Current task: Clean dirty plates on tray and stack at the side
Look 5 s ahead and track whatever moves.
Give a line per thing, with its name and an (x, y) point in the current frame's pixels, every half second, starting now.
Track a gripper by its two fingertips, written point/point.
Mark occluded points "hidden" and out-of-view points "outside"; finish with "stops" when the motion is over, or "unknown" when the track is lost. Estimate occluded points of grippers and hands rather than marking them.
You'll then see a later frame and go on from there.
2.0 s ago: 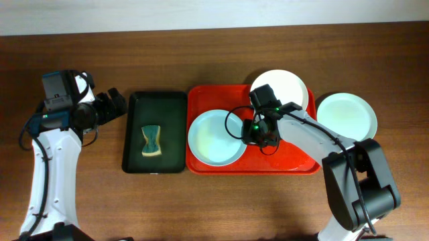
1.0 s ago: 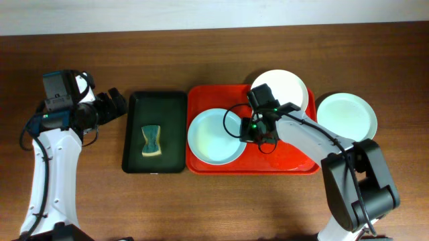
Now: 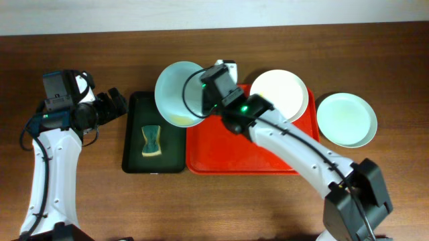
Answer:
light blue plate: (183, 94) (163, 96) (169, 88) (172, 117) (172, 117) (172, 117) (172, 117) (172, 117) (173, 117) (175, 115) (170, 103)
robot's right gripper: (214, 93)/(214, 93) (185, 80)/(185, 80) (173, 70)/(173, 70) (178, 72)/(178, 71) (205, 78)/(221, 72) (211, 80)/(241, 79) (190, 101)/(202, 98) (197, 106)/(202, 105) (198, 106)/(202, 105) (202, 99)/(202, 99) (198, 81)/(198, 81)

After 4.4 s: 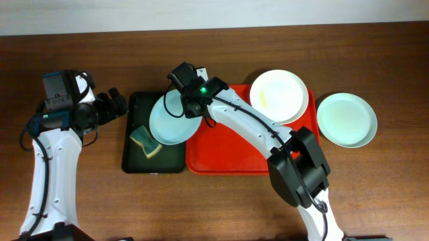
light blue plate: (176, 117) (171, 105) (166, 94) (166, 88) (169, 86) (204, 79) (249, 71) (288, 86) (292, 100) stops
robot's right gripper: (201, 104)/(201, 104) (202, 83)/(202, 83) (170, 74)/(170, 74) (163, 73)/(163, 73) (168, 69)/(168, 69) (194, 76)/(194, 76) (282, 64)/(282, 64) (369, 91)/(379, 98) (328, 93)/(345, 101) (316, 109)/(329, 113) (324, 106)/(324, 106)

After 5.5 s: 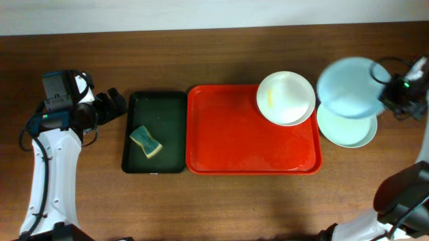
light blue plate: (354, 88) (350, 107) (347, 119) stops
white plate: (286, 98) (286, 98) (286, 98) (286, 98) (286, 98) (286, 98) (284, 93) (266, 110) (249, 127) stops
robot's right gripper: (384, 105)/(384, 105) (371, 136)/(382, 147) (330, 111)/(349, 120) (302, 91)/(324, 92) (304, 86)/(328, 87) (304, 89)/(315, 89) (311, 93)/(311, 93) (299, 98)/(299, 98) (273, 123)/(281, 123) (261, 134)/(289, 138) (275, 136)/(278, 137)

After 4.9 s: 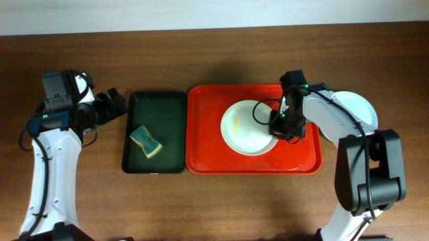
white plate: (250, 128) (246, 129) (242, 129) (240, 130) (242, 130) (242, 130) (243, 129) (243, 129) (243, 129) (243, 129) (237, 130)
green and yellow sponge: (146, 141) (146, 141) (146, 141) (146, 141) (146, 141) (146, 141) (146, 141) (146, 141) (146, 141) (149, 141) (157, 130)
robot's left gripper: (95, 116)/(124, 101) (95, 116)/(124, 101) (95, 116)/(124, 101) (95, 116)/(124, 101) (99, 120)/(127, 104) (132, 139)/(164, 133) (134, 146)/(156, 135) (137, 146)/(150, 139) (141, 143)/(150, 139) (148, 142)/(148, 142) (157, 120)/(157, 120)
robot's right gripper: (274, 136)/(276, 137) (281, 132)/(286, 133) (277, 139)/(280, 139) (262, 140)/(267, 142) (271, 136)/(273, 137) (268, 135)/(271, 136) (268, 135)/(271, 136) (268, 135)/(271, 136) (268, 135)/(271, 136) (266, 133)/(271, 134) (261, 140)/(266, 141)

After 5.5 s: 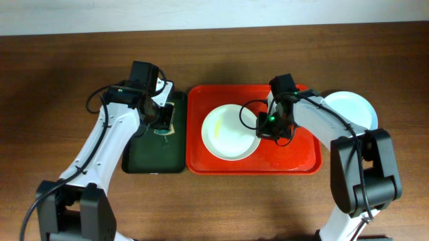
white plate: (231, 132) (231, 133) (231, 133) (229, 133) (226, 133) (225, 133) (226, 133) (226, 133) (223, 133) stops
green and yellow sponge: (166, 119) (165, 122) (165, 121) (166, 124) (192, 119) (207, 122) (210, 128) (216, 129) (215, 129) (214, 130) (208, 116)
robot's left gripper: (165, 119)/(165, 119) (164, 122)/(164, 122) (164, 122)/(164, 122) (165, 124)/(165, 124) (181, 110)/(181, 110) (211, 123)/(211, 123) (213, 127)/(213, 127) (224, 131)/(224, 131) (212, 126)/(212, 126) (218, 128)/(218, 128) (211, 115)/(211, 115)
robot's right gripper: (259, 136)/(259, 136) (254, 133)/(261, 135) (259, 134)/(259, 134) (257, 135)/(257, 135) (254, 136)/(254, 136) (254, 136)/(254, 136) (254, 136)/(254, 136) (254, 135)/(254, 135) (250, 136)/(250, 136) stops

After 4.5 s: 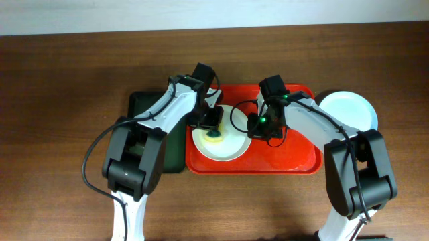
green and yellow sponge: (214, 130) (208, 116) (202, 128) (207, 125) (212, 121) (216, 128) (214, 128) (211, 129) (201, 127) (176, 112) (158, 138)
robot's left gripper: (218, 128)/(218, 128) (211, 115)/(211, 115) (206, 128)/(206, 128) (225, 129)/(225, 129) (214, 120)/(214, 120) (215, 128)/(215, 128) (228, 130)/(228, 130) (209, 130)/(209, 130) (228, 136)/(228, 136) (176, 113)/(176, 113) (156, 143)/(156, 143)

